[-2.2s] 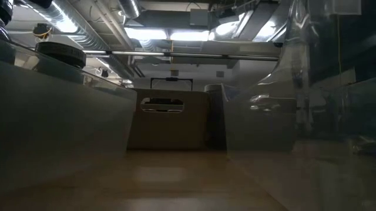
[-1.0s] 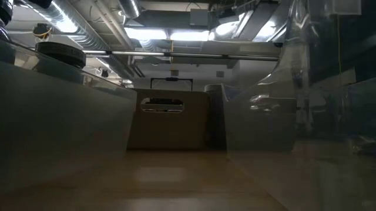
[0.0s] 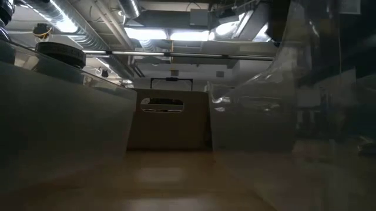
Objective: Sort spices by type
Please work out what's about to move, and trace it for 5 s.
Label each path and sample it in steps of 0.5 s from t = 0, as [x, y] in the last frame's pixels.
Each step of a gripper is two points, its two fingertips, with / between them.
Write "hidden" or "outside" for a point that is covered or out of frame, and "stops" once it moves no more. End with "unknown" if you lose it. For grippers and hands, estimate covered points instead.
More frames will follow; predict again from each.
brown cardboard box with handle slot: [162, 120] [162, 120] [162, 120] [162, 120] [167, 120] [172, 120] stops
small dark spice container: [283, 19] [181, 4] [106, 40] [99, 73] hidden hidden hidden hidden hidden hidden hidden
robot's left gripper: outside outside outside outside outside outside outside outside [94, 6]/outside [99, 10]/outside [99, 10]/outside
robot's right gripper: outside/[323, 11] outside/[202, 2] [107, 22]/[118, 36] [97, 74]/[105, 80] [95, 75]/[101, 79] [93, 96]/[100, 97] [87, 93]/[99, 96] [98, 62]/[108, 71] [167, 24]/[169, 42] [250, 11]/[232, 36] [327, 26]/[303, 42]

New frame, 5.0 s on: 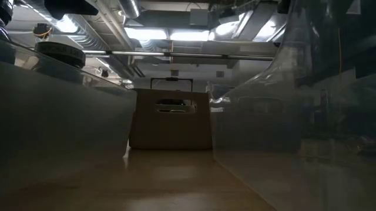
robot's right gripper: [327, 26]/[303, 42] [368, 62]/[353, 63] outside outside outside outside outside outside outside outside outside

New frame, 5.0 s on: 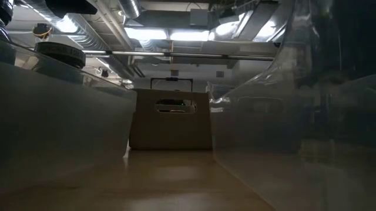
dark spice bag with white and yellow labels: [335, 88] [312, 51] [289, 13] [270, 27] [262, 55] [257, 81] [255, 82] [343, 101] stops
robot's left gripper: [97, 10]/outside [97, 9]/outside [97, 9]/outside [98, 9]/outside [98, 9]/outside [97, 9]/outside [97, 9]/outside [98, 9]/outside [98, 9]/outside [96, 3]/outside [89, 27]/[76, 10]
robot's right gripper: outside [344, 30]/[344, 30] [332, 14]/[332, 14] [313, 19]/[313, 19] [287, 47]/[287, 47] [281, 61]/[281, 61] [283, 62]/[282, 62] [292, 64]/[282, 64] [296, 56]/[283, 57] outside/[270, 3] outside

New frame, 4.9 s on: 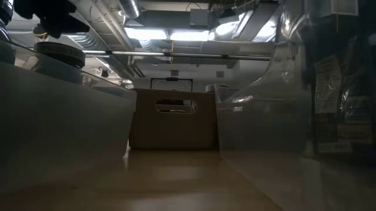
robot's left gripper: [90, 26]/[78, 9] [92, 17]/outside [93, 32]/[80, 14] [92, 33]/[79, 15] [91, 38]/[78, 21] stops
robot's right gripper: outside outside outside outside outside outside outside outside outside outside [369, 15]/[370, 15]

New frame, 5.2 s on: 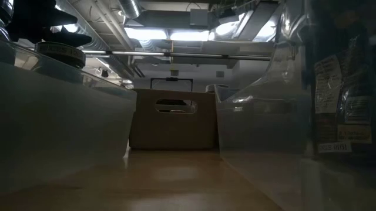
clear plastic bin: [311, 114] [311, 114] [311, 114] [311, 114] [310, 114] [301, 112] [293, 110] [286, 107] [296, 111] stops
dark spice bag with white and yellow labels: [343, 101] [343, 101] [343, 101] [343, 101] [343, 101] [341, 103] [340, 105] [333, 105] stops
reddish-brown spice bag: hidden hidden hidden hidden [235, 49] [243, 83] [251, 117] [246, 117] [248, 119] [251, 120] [251, 120]
robot's right gripper: [350, 0]/[350, 0] outside outside outside [207, 15]/[208, 15] [218, 51]/[219, 50] [216, 104]/[216, 103] [214, 109]/[214, 108] [203, 104]/[211, 97] [207, 32]/[213, 30] outside

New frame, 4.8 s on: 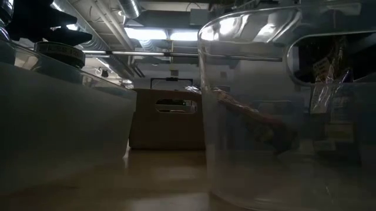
robot's left gripper: [92, 37]/[78, 23] [91, 37]/[78, 24] [96, 42]/[82, 29] [100, 46]/[90, 33] [100, 46]/[91, 35] [100, 50]/[90, 39] [100, 51]/[90, 41] [100, 52]/[90, 46] stops
robot's right gripper: outside outside outside outside/[303, 6] [292, 43]/[285, 50] [298, 77]/[293, 83] [299, 67]/[293, 72] stops

